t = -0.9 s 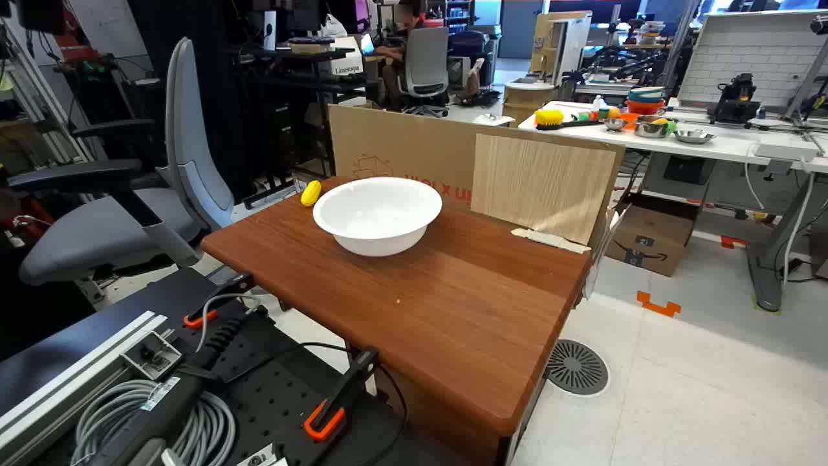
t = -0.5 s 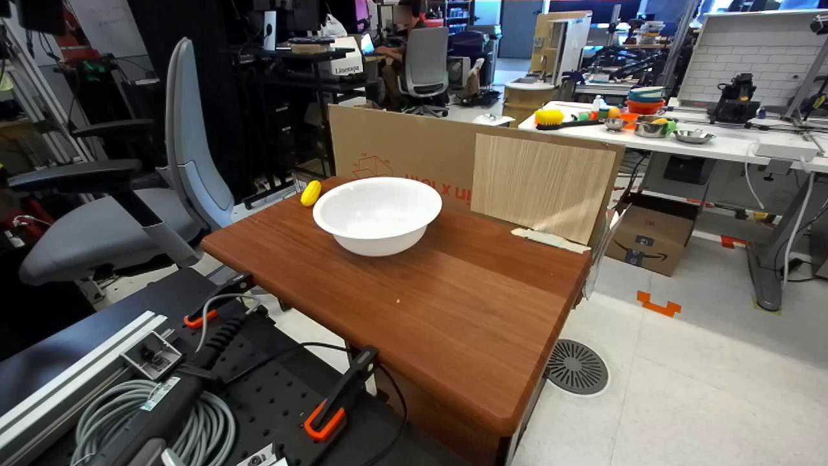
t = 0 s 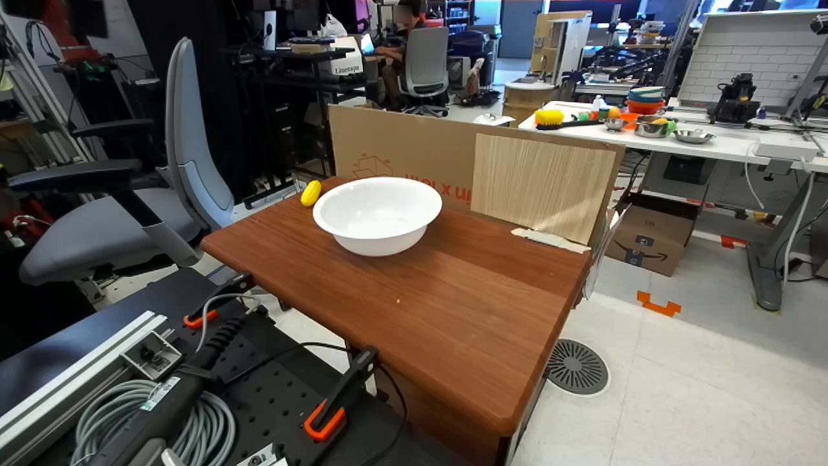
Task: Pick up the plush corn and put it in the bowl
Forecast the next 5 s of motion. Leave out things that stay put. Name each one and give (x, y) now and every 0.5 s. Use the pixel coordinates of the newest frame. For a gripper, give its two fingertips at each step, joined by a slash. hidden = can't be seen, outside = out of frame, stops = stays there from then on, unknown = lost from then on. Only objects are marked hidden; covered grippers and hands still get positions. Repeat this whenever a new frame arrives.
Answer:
gripper: (92, 32)/(32, 17) (265, 88)/(212, 74) (330, 116)/(285, 107) (349, 132)/(308, 128) (336, 152)/(299, 150) (335, 161)/(301, 158) (335, 161)/(303, 157) (335, 159)/(303, 158) (335, 161)/(303, 159) (329, 177)/(298, 175) (337, 195)/(307, 193)

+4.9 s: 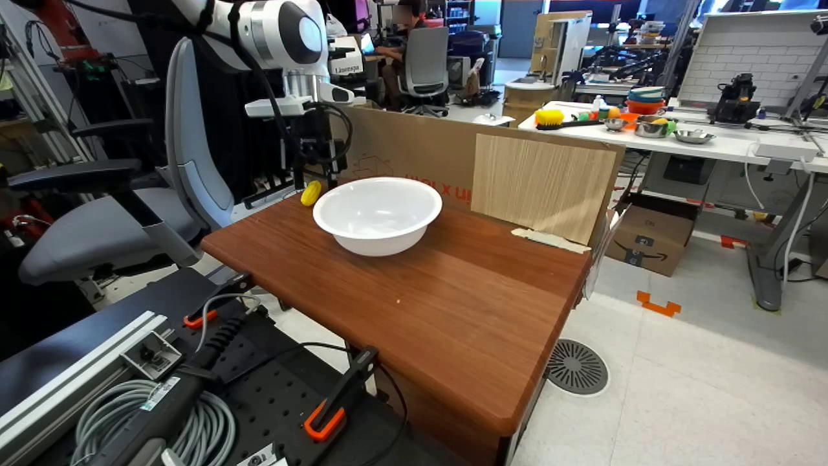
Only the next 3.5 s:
yellow plush corn: (310, 193) (315, 193) (317, 193) (315, 155) (322, 127) (344, 131) (342, 161) (341, 190)
gripper: (333, 191)/(302, 188) (341, 201)/(315, 198) (336, 193)/(326, 192) (336, 171)/(326, 170) (340, 113)/(330, 112) (375, 143)/(366, 141) (362, 207)/(354, 203) (357, 214)/(349, 209)

